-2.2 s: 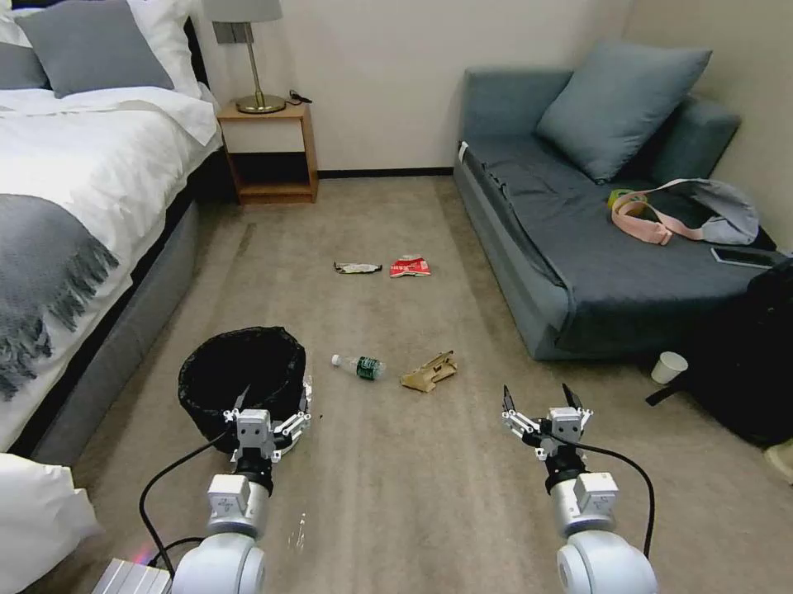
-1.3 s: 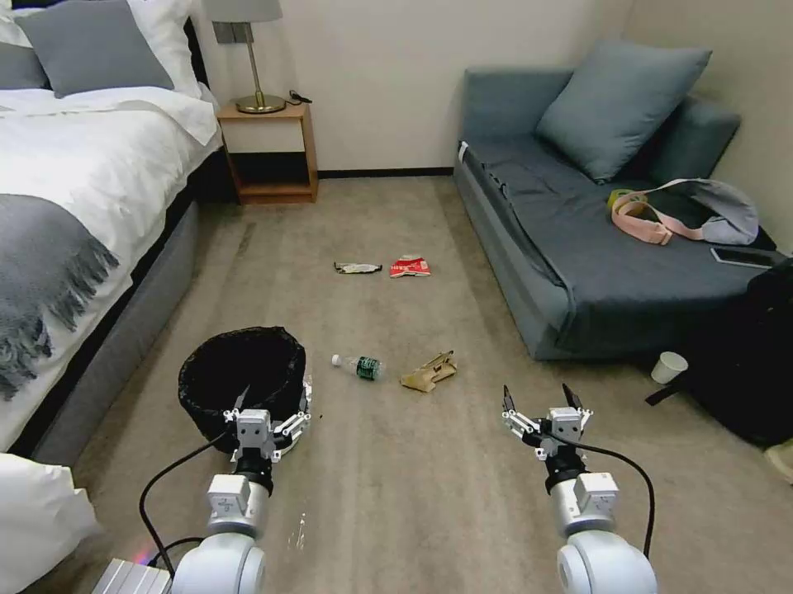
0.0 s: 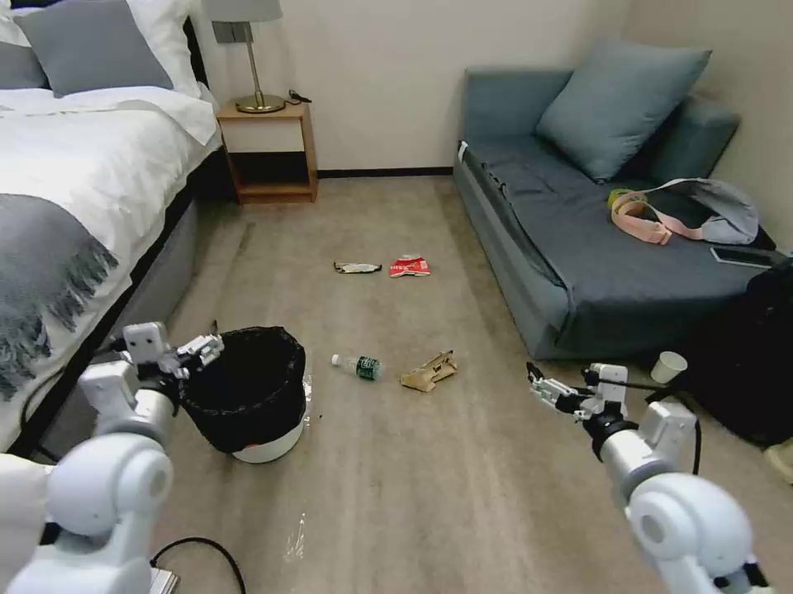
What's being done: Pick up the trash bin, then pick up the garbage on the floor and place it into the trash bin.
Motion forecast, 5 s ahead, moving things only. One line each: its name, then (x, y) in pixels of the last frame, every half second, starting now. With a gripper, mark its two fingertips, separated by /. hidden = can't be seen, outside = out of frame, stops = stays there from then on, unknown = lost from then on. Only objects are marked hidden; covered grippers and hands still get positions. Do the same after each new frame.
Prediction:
trash bin with black liner: (244, 394) (244, 394) (244, 394) (244, 394) (243, 394) (229, 391) (215, 388) (201, 385) (170, 393) (170, 387) (174, 384)
robot's left gripper: (151, 336)/(215, 325) (134, 331)/(199, 320) (146, 330)/(202, 318) (166, 381)/(215, 371) (174, 395)/(215, 386) (191, 389)/(204, 386) (182, 367)/(183, 367) (128, 378)/(130, 378) (86, 388)/(88, 387) (97, 379)/(99, 378) (102, 377)/(104, 377)
robot's right gripper: (584, 372)/(530, 366) (562, 367)/(512, 362) (561, 371)/(512, 366) (547, 371)/(499, 366) (527, 374)/(481, 369) (517, 378)/(472, 372) (523, 384)/(477, 378) (516, 387)/(470, 382) (507, 393)/(462, 389) (502, 394)/(458, 389) (493, 394)/(451, 389)

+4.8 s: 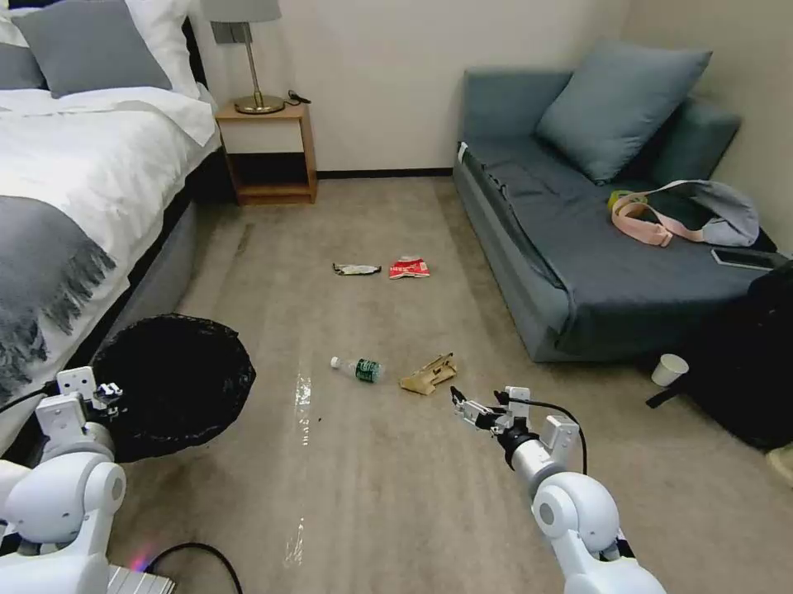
trash bin with black liner: (172, 387) (176, 379) (178, 375) (177, 375) (175, 389) (175, 394) (173, 400) (172, 404) (176, 401) (184, 398) (192, 398)
plastic bottle with green label: (358, 369) (357, 384) (355, 403) (353, 430) (351, 461) (349, 497) (348, 513) (348, 520) (349, 519) (345, 489) (333, 415)
crumpled brown paper bag: (429, 374) (430, 390) (432, 410) (434, 439) (437, 470) (440, 510) (442, 524) stops
silver and yellow snack wrapper: (357, 269) (357, 277) (355, 287) (353, 301) (351, 316) (349, 333) (348, 341) (348, 344) (348, 344) (348, 344) hidden
robot's left gripper: (101, 379)/(102, 378) (106, 368)/(108, 368) (110, 366)/(111, 365) (106, 367)/(108, 367) (105, 384)/(107, 384) (103, 386)/(105, 386) (100, 391)/(102, 390) (98, 402)/(99, 402) (111, 395)/(113, 395) (104, 394)/(106, 393) (108, 399)/(109, 399)
robot's right gripper: (496, 395)/(453, 391) (490, 393)/(447, 389) (480, 397)/(438, 394) (475, 396)/(433, 393) (470, 404)/(427, 403) (435, 422)/(393, 428) (368, 469)/(330, 498) (343, 488)/(311, 527) (362, 492)/(332, 529) (355, 500)/(341, 518) (364, 456)/(358, 462)

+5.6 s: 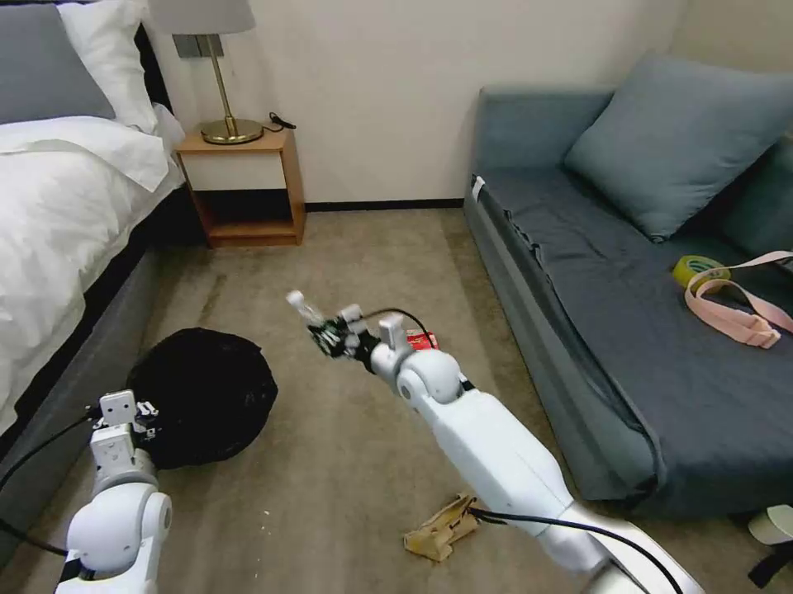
trash bin with black liner: (201, 397) (235, 388) (253, 385) (254, 388) (250, 391) (247, 390) (244, 389) stops
plastic bottle with green label: (320, 325) (260, 338) (242, 359) hidden (263, 411) (260, 410) (257, 409) (253, 407) (252, 407) (253, 410) (254, 413)
robot's left gripper: (123, 395)/(125, 395) (171, 383)/(172, 383) (195, 378)/(196, 378) (192, 382)/(194, 382) (186, 385)/(187, 385) (184, 383)/(185, 383) (178, 382)/(180, 382) (175, 381)/(177, 380) (174, 380)/(176, 380) (177, 383)/(179, 382) (176, 387)/(177, 387)
robot's right gripper: (342, 352)/(334, 357) (260, 337)/(251, 342) (258, 367)/(241, 379) (285, 363)/(248, 390) (399, 391)/(364, 414) (469, 479)/(428, 491) (477, 509)/(434, 518) (464, 518)/(429, 524) (451, 521)/(440, 523) (443, 512)/(442, 512) (433, 482)/(433, 482)

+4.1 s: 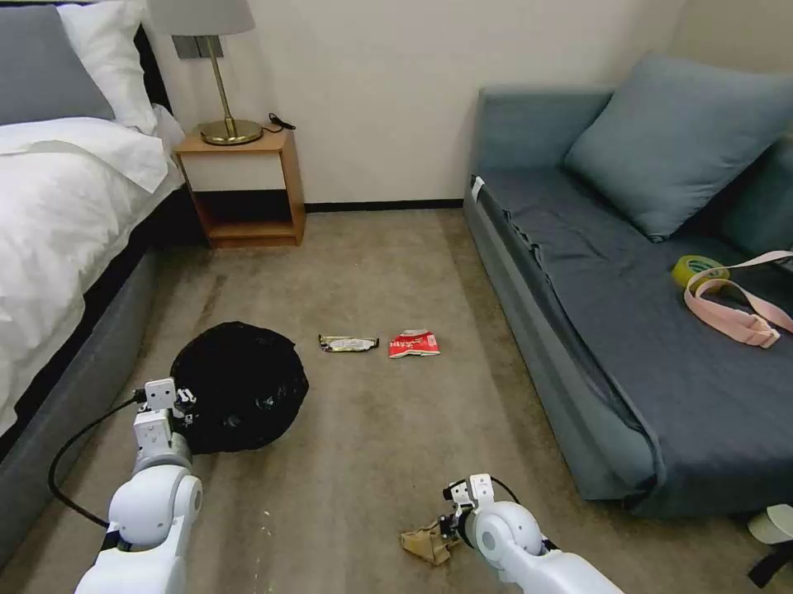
trash bin with black liner: (239, 387) (240, 390) (242, 392) (249, 391) (251, 390) (251, 392) (250, 393) (250, 393) (251, 392) (259, 389) (271, 378)
plastic bottle with green label: (252, 407) (253, 411) (256, 413) (264, 411) (266, 410) (266, 412) (265, 413) (265, 413) (266, 412) (273, 408) hidden
crumpled brown paper bag: (440, 535) (436, 525) (434, 517) (434, 517) (434, 517) (434, 517) (433, 517) (433, 515) (431, 502) (417, 429) (335, 362)
robot's left gripper: (175, 380)/(176, 380) (177, 384)/(179, 384) (178, 386)/(179, 385) (187, 384)/(188, 383) (189, 383)/(191, 383) (188, 384)/(189, 384) (186, 384)/(188, 384) (187, 386)/(188, 386) (188, 384)/(189, 384) (197, 379)/(198, 379) (212, 364)/(213, 364)
robot's right gripper: (449, 522)/(442, 523) (441, 512)/(441, 512) (427, 463)/(427, 463) (446, 459)/(444, 460) (461, 484)/(449, 509) (465, 488)/(451, 534) (458, 482)/(444, 526) (457, 491)/(448, 521) (452, 500)/(450, 505) (434, 438)/(434, 439) (341, 347)/(341, 347)

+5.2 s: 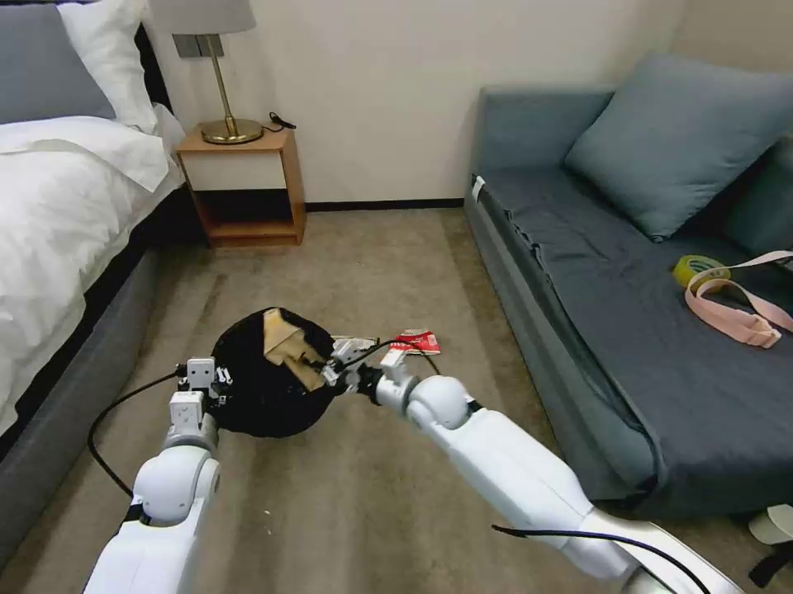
trash bin with black liner: (275, 372) (295, 377) (294, 382) (271, 387) (240, 389) (227, 397) (220, 402) (224, 403) stops
plastic bottle with green label: hidden hidden hidden (284, 403) (254, 407) (242, 414) (236, 419) (241, 420) stops
crumpled brown paper bag: (295, 350) (292, 355) (286, 371) (266, 400) (234, 424) (223, 432) (216, 437) (220, 439) stops
silver and yellow snack wrapper: (348, 344) (348, 344) (348, 344) (348, 344) (348, 344) (348, 344) (348, 349) (345, 368) (343, 394) (339, 429) (336, 467)
robot's left gripper: (217, 356)/(218, 356) (239, 362)/(240, 362) (237, 370)/(238, 370) (213, 378)/(214, 378) (177, 382)/(179, 381) (156, 394)/(157, 394) (154, 396)/(156, 396) (158, 397)/(159, 397) (165, 399)/(167, 398) stops
robot's right gripper: (309, 362)/(309, 363) (311, 363)/(305, 368) (323, 368)/(298, 391) (336, 370)/(302, 402) (367, 354)/(329, 375) (407, 378)/(372, 394) (408, 381)/(373, 396) (408, 386)/(373, 401) (401, 384)/(365, 401) (403, 388)/(369, 407) (400, 397)/(366, 418)

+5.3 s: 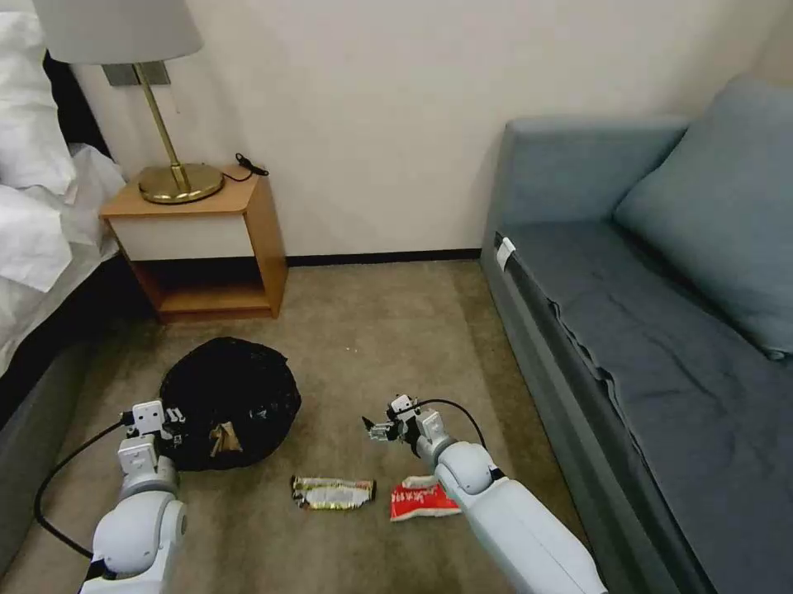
silver and yellow snack wrapper: (333, 493) (328, 541) (328, 540) (328, 539) (328, 538) (328, 538) (328, 538) (328, 538) (326, 537) (327, 509) (329, 480)
robot's left gripper: (166, 398)/(167, 398) (170, 401)/(171, 400) (168, 399)/(169, 399) (163, 404)/(165, 403) (146, 411)/(147, 411) stops
robot's right gripper: (399, 397)/(365, 419) (392, 403)/(358, 428) (365, 419)/(338, 455) (350, 473)/(333, 520) (325, 502)/(310, 554) (327, 513)/(314, 567) (338, 511)/(326, 563) (343, 516)/(334, 559) (341, 528)/(336, 554) (338, 521)/(334, 541) (345, 479)/(343, 485)

